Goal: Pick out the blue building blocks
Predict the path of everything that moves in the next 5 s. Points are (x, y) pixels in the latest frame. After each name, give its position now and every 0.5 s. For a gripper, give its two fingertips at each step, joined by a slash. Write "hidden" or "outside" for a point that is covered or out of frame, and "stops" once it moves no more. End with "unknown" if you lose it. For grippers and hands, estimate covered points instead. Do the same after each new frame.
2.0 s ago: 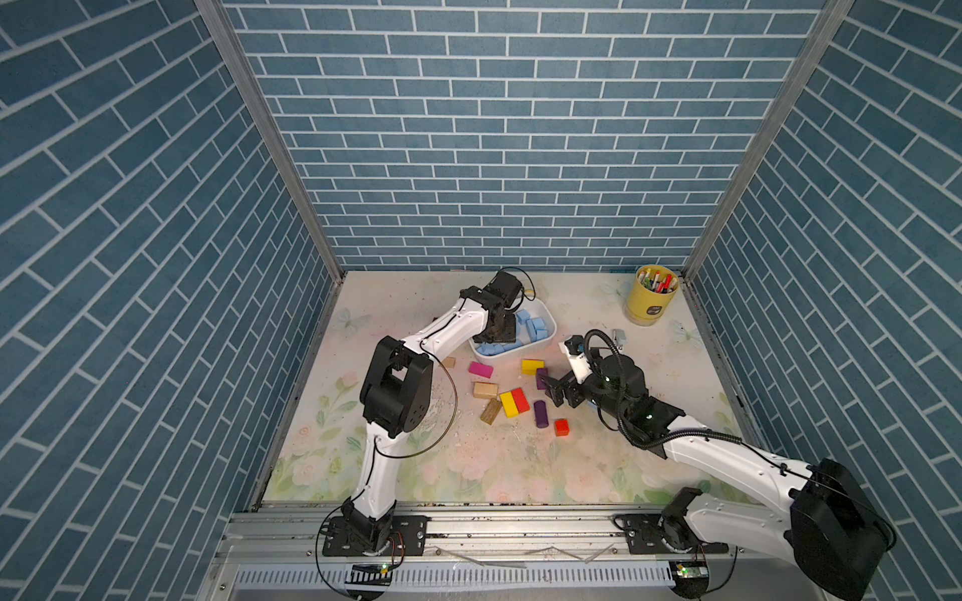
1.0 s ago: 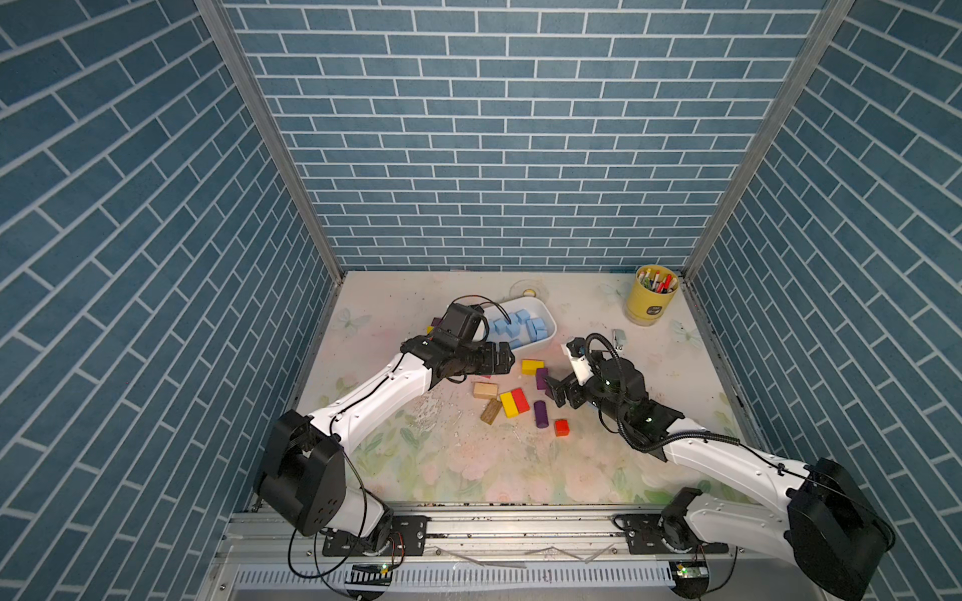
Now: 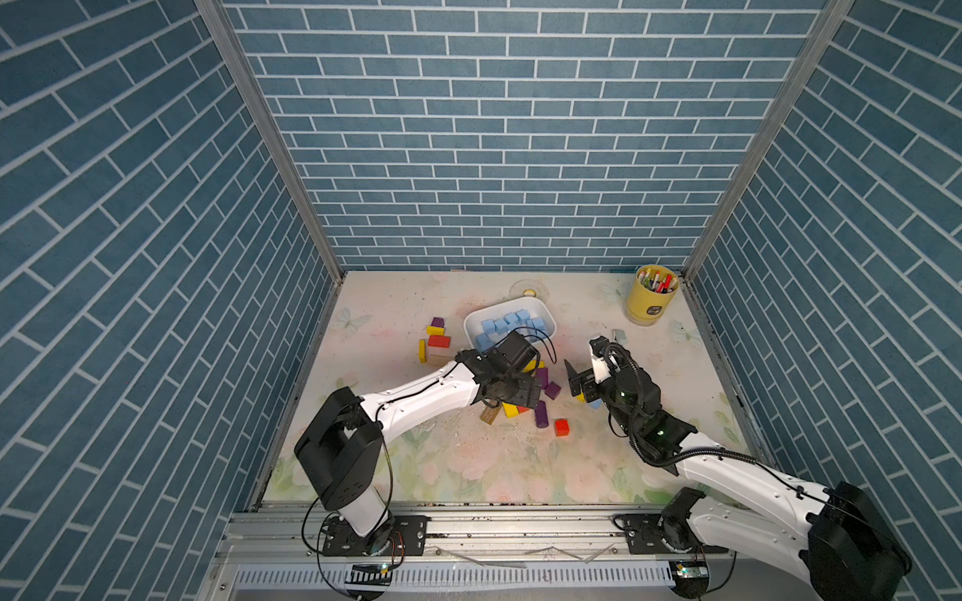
robot's left gripper: (501, 388)/(536, 395) (549, 374)/(582, 388) (578, 388)/(605, 404) (593, 394)/(610, 405) (591, 396)/(607, 407) (591, 401)/(600, 408) (583, 388)/(593, 396) (553, 354)/(565, 360) (504, 337)/(515, 339) (501, 339)/(514, 340) (496, 335)/(522, 337)
robot's right gripper: (565, 362)/(602, 346) (622, 347)/(664, 354) (652, 361)/(690, 380) (655, 362)/(692, 384) (655, 362)/(692, 384) (654, 362)/(691, 384) (653, 359)/(689, 381) (644, 355)/(680, 374) (634, 352)/(669, 368) stops

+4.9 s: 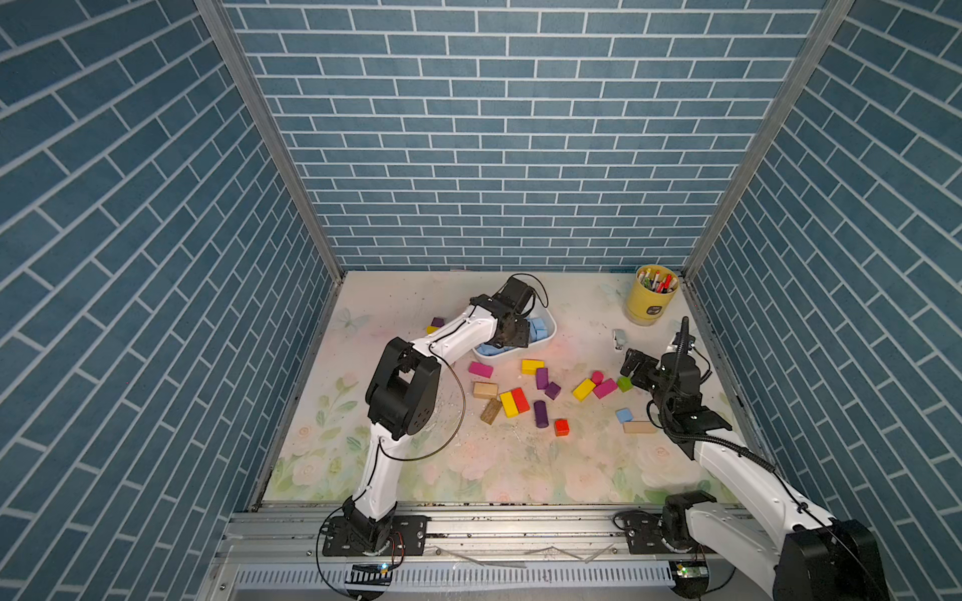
robot's left gripper: (498, 336)/(522, 338) (478, 320)/(516, 323) (443, 345)/(484, 358) (437, 364)/(473, 387) stops
robot's right gripper: (630, 351)/(664, 366) (628, 351)/(663, 366) (617, 360)/(651, 370) (614, 392)/(649, 401) (608, 412)/(643, 420) (602, 407)/(635, 411) (594, 415)/(626, 417) (606, 419)/(632, 421) (613, 426)/(634, 427) (614, 423)/(635, 424) (608, 412)/(628, 413)

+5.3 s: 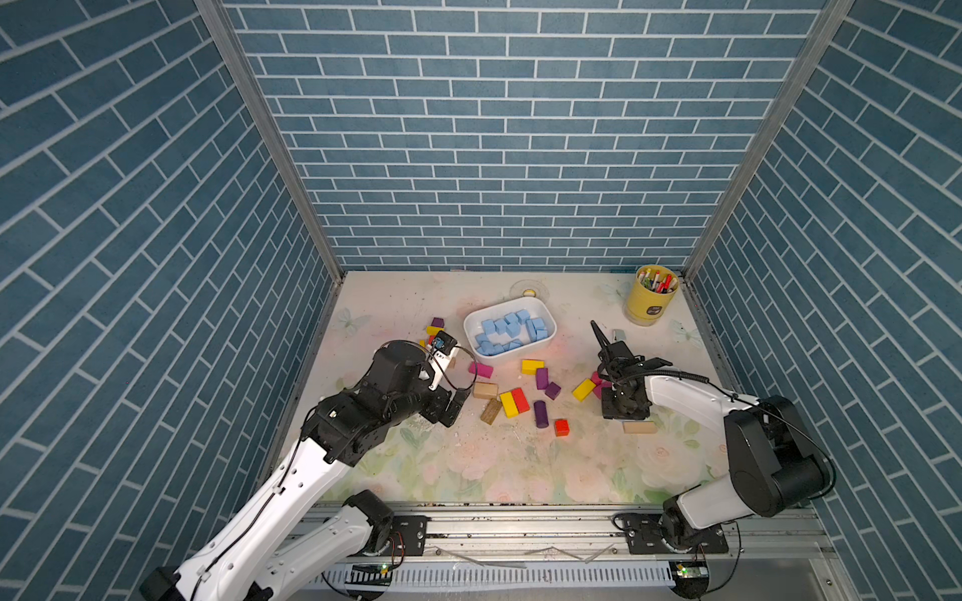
robot's left gripper: (432, 367)/(468, 392) (433, 367)/(469, 393) (433, 367)/(469, 393) (432, 367)/(469, 392) (432, 367)/(468, 392) (432, 367)/(468, 392) (432, 367)/(468, 392) (425, 365)/(463, 389) (375, 357)/(424, 362) (371, 371)/(416, 363) (367, 365)/(408, 360)
robot's right gripper: (607, 413)/(626, 414) (607, 413)/(623, 414) (597, 407)/(608, 407) (586, 391)/(597, 391) (550, 340)/(560, 340) (523, 332)/(532, 330) (517, 340)/(531, 338) (518, 330)/(540, 326) (566, 326)/(593, 321) (636, 354)/(680, 361) (651, 365)/(692, 374)

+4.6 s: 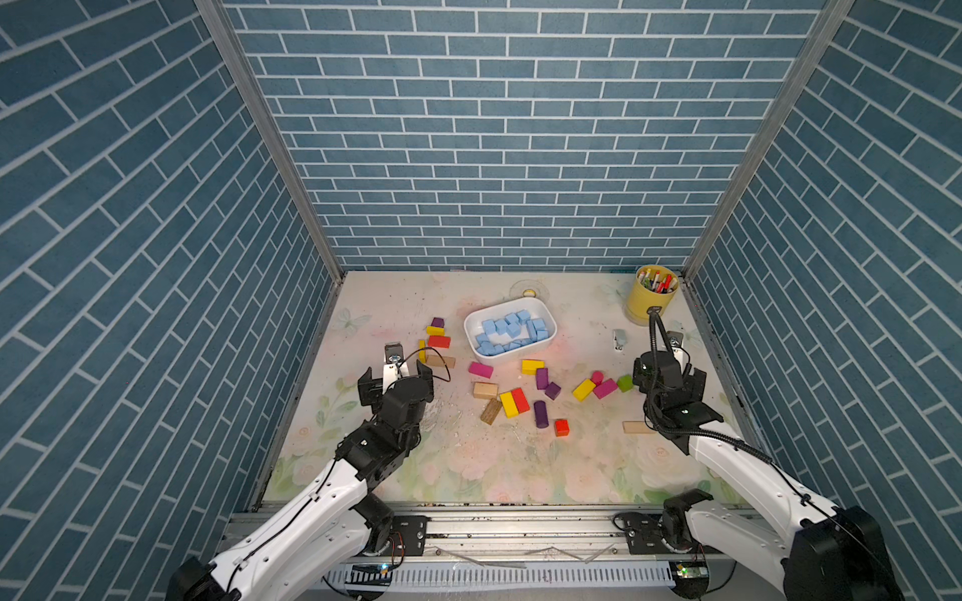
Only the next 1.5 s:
robot's left gripper: (372, 369)/(417, 363) (366, 365)/(407, 360) (361, 363)/(399, 358) (376, 348)/(414, 348)

